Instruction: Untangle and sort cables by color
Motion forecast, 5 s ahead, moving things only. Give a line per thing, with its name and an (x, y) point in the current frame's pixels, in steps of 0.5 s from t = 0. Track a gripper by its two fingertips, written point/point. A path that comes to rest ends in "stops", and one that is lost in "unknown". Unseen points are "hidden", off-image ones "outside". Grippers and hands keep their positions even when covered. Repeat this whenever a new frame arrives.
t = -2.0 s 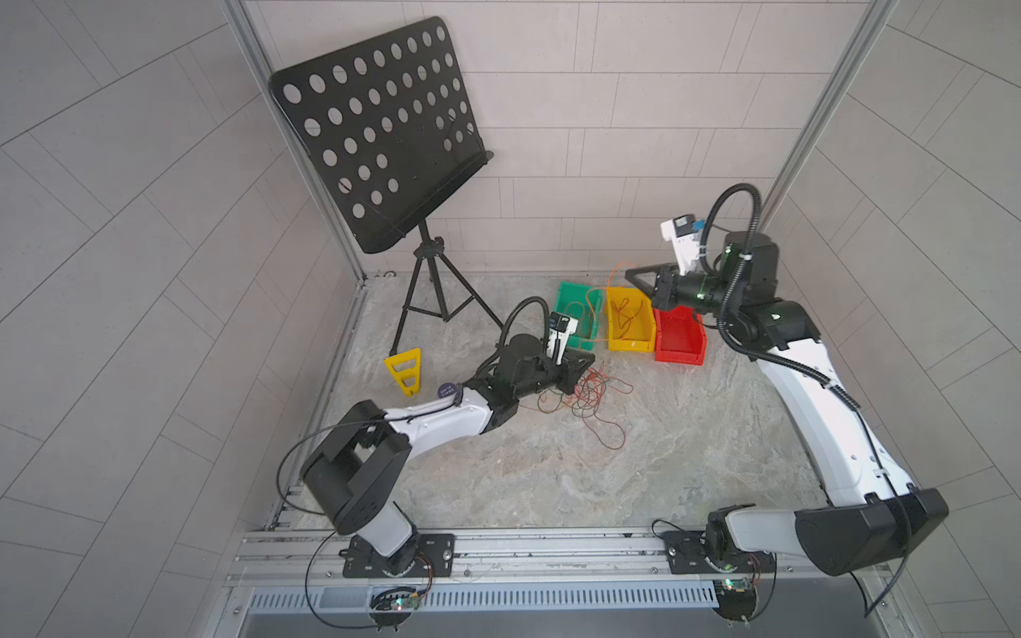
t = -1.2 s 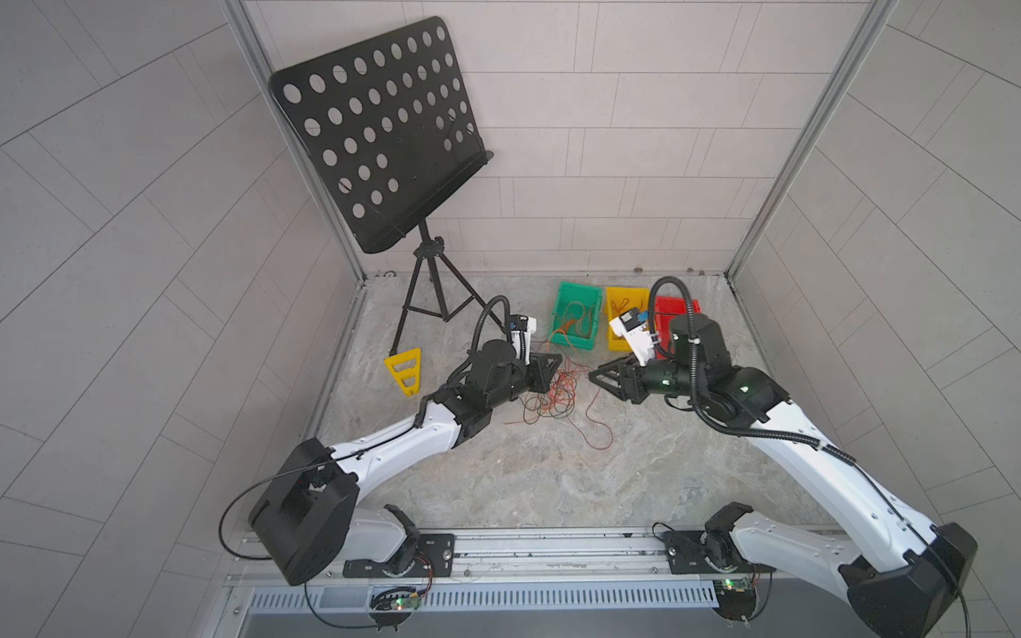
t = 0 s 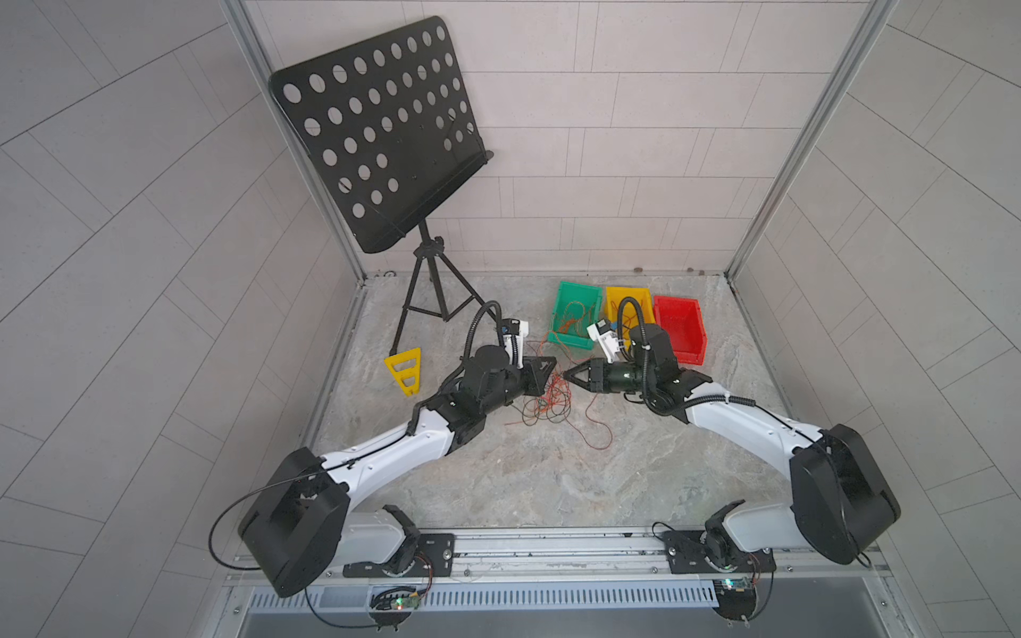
orange cable: (552, 396) (550, 396) (550, 397) (549, 400) (547, 399) (549, 399) (568, 384) (576, 387) (577, 376) stops
red cable: (562, 400) (562, 400) (562, 400) (562, 404) (560, 402) (560, 402) (576, 389) (583, 393) (584, 388) stops
dark green cable: (544, 407) (544, 407) (544, 407) (544, 410) (542, 408) (542, 408) (568, 391) (576, 392) (582, 381) stops
left gripper: (557, 359)/(557, 362) (555, 359)/(555, 362) (554, 357)/(555, 360) (547, 359)/(547, 362) (547, 357)/(549, 360) (549, 357)/(550, 360) (531, 349)/(533, 352) (570, 368)/(570, 371) (569, 375)/(569, 378) (568, 372)/(569, 377) (575, 366)/(577, 372)
right gripper: (563, 373)/(563, 376) (558, 368)/(558, 373) (557, 368)/(557, 372) (555, 368)/(555, 373) (555, 372)/(555, 376) (557, 375)/(557, 378) (579, 354)/(579, 357) (580, 357)/(580, 360) (583, 341)/(583, 345) stops

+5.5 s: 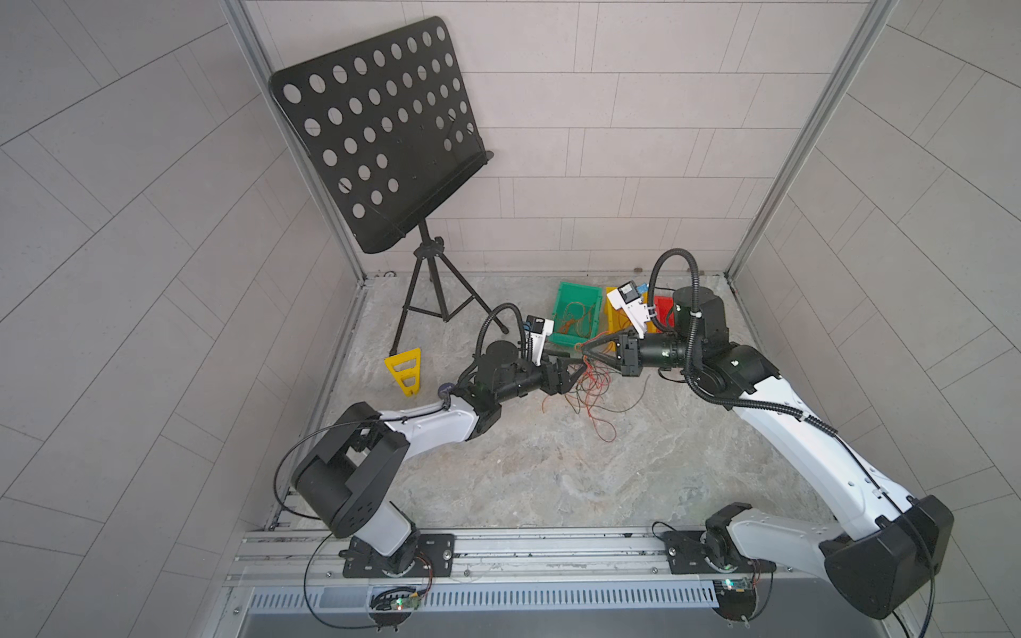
orange cable: (590, 383) (593, 387) (586, 370) (580, 361) (582, 360) (596, 368) (601, 369) (594, 366) (593, 347) (608, 325) (617, 319)
red cable: (595, 394) (596, 396) (588, 391) (569, 393) (563, 395) (587, 397) (595, 399) (590, 401) (585, 400) (570, 395) (554, 391)
dark green cable: (589, 388) (592, 396) (584, 395) (576, 391) (574, 392) (605, 399) (609, 402) (606, 404) (602, 404) (589, 408) (576, 412)
left gripper: (581, 359)/(585, 367) (582, 362)/(584, 368) (569, 372)/(570, 376) (529, 384)/(530, 388) (525, 386)/(525, 391) (546, 352)/(562, 364) (573, 351)/(592, 368) (594, 360)/(605, 370) (586, 375)/(589, 380) (559, 387)/(559, 390) (539, 388)/(539, 391)
right gripper: (581, 346)/(581, 349) (580, 343)/(580, 347) (602, 321)/(602, 326) (631, 307)/(631, 311) (636, 298)/(636, 303) (626, 298)/(626, 303) (617, 299)/(617, 304) (610, 301)/(610, 306) (619, 288)/(619, 293) (668, 259)/(668, 264) (697, 249)/(697, 254)

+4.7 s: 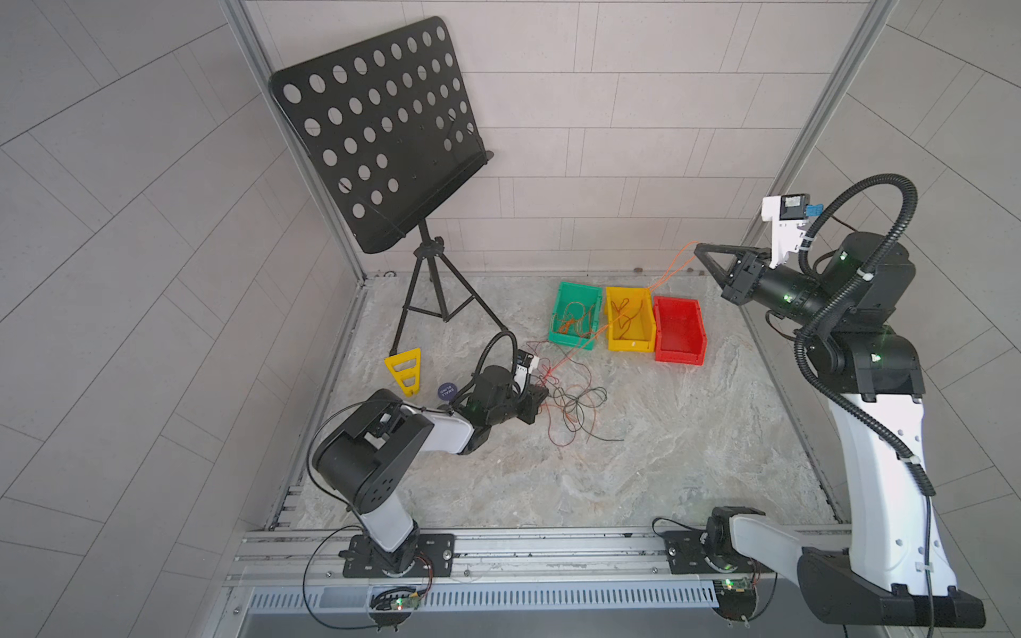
orange cable: (617, 317) (621, 322) (617, 334) (604, 345) (595, 344) (568, 342) (561, 338) (522, 310) (492, 265) (499, 276) (515, 301)
left gripper: (547, 389)/(547, 392) (531, 381)/(540, 389) (545, 345)/(569, 367) (596, 310)/(614, 333) (615, 315)/(617, 320) (594, 313)/(596, 316) (582, 309)/(583, 312) (536, 273)/(536, 276) (525, 267)/(526, 272) (531, 281)/(532, 286) (538, 298)/(539, 301)
right gripper: (696, 246)/(696, 250) (691, 248)/(691, 253) (660, 254)/(660, 258) (626, 265)/(626, 271) (627, 280)/(623, 288) (629, 328)/(609, 341) (577, 346)/(571, 355) (587, 378)/(585, 383) (597, 367)/(594, 372) (575, 343)/(566, 364) (545, 319)/(530, 361)

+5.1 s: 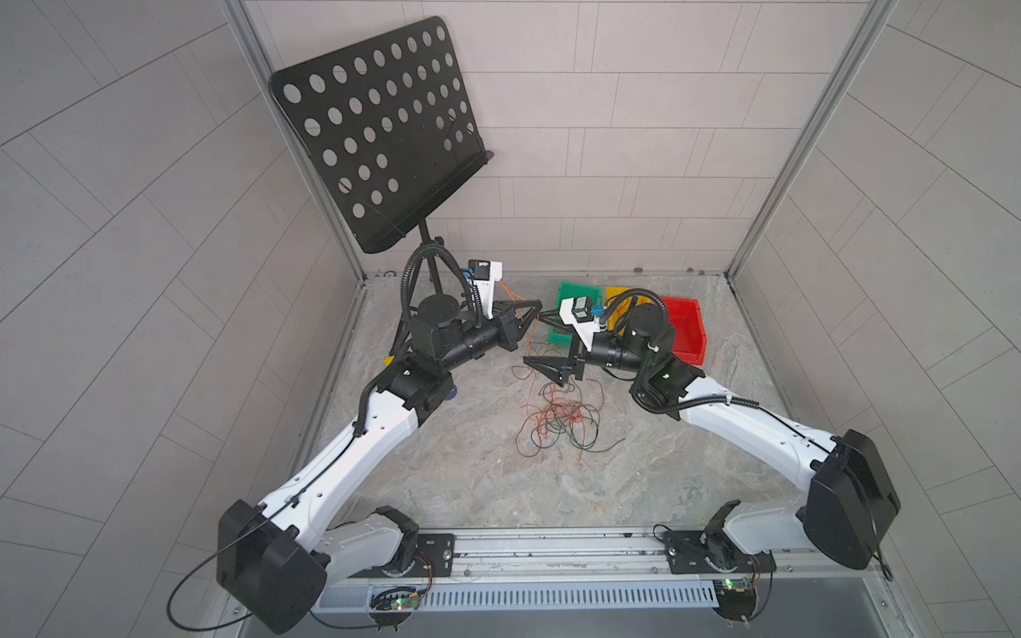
orange cable: (518, 306) (517, 311) (569, 308) (580, 269) (576, 255) (568, 246) (581, 247) (585, 268) (582, 292) (578, 312) (573, 317)
left gripper: (539, 301)/(541, 305) (540, 307)/(542, 310) (503, 319)/(528, 328) (480, 346)/(512, 355) (475, 351)/(508, 360) stops
right gripper: (539, 314)/(523, 360) (537, 330)/(532, 347) (576, 319)/(576, 322) (591, 276)/(591, 281) (587, 260)/(587, 265) (579, 251)/(579, 256) (589, 252)/(589, 257) (591, 270)/(591, 275) (588, 291)/(588, 296) (584, 309)/(585, 314) (579, 314)/(581, 319)

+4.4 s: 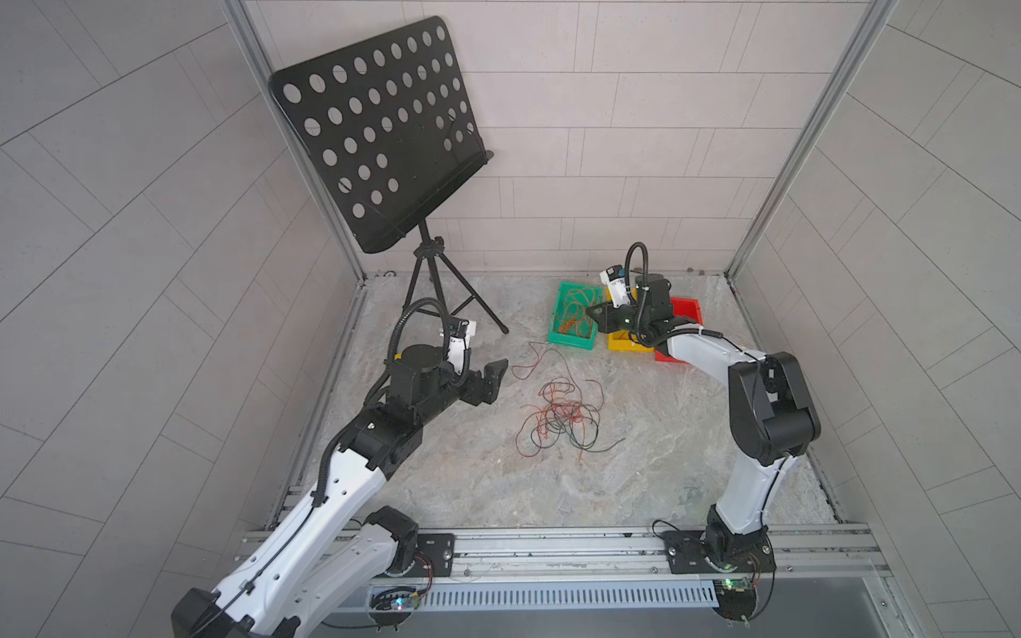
right gripper: (585, 308)/(585, 313) (580, 313)/(581, 318) (575, 318)/(577, 323) (573, 322)/(576, 327) (580, 317)/(583, 323) (591, 304)/(594, 312) (600, 293)/(603, 303) (599, 295)/(602, 306) (584, 306)/(588, 316) (570, 322)/(577, 330) (574, 324)/(582, 332)

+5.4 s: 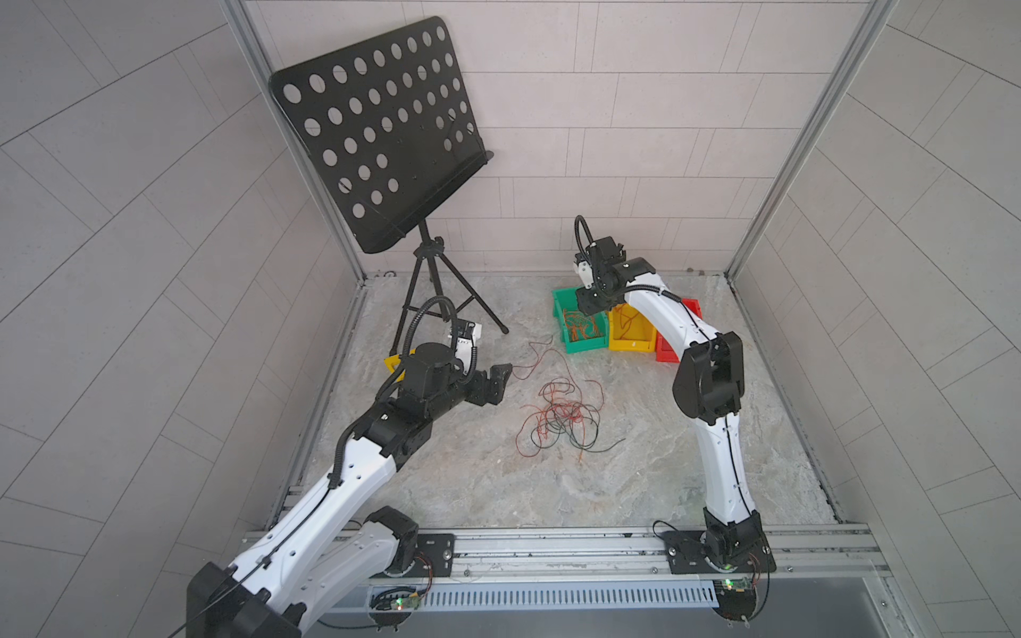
red cable: (557, 407) (557, 407) (557, 407) (557, 407) (557, 403) (555, 399) (554, 399) (554, 401) (554, 401) (557, 399) (570, 383)
left gripper: (479, 356)/(510, 365) (491, 360)/(518, 372) (514, 365)/(528, 375) (523, 360)/(526, 365) (519, 337)/(521, 340) (516, 319)/(517, 322) (511, 325)/(512, 329) (512, 325)/(513, 329) (509, 325)/(516, 330) (487, 322)/(517, 335) (532, 349)/(559, 366)
right gripper: (577, 303)/(584, 313) (595, 308)/(601, 324) (619, 356)/(632, 381) (625, 365)/(641, 394) (618, 349)/(603, 377) (598, 323)/(569, 364) (585, 315)/(568, 368) (542, 323)/(533, 374) (533, 337)/(526, 363) (549, 321)/(549, 325) (575, 273)/(574, 278)

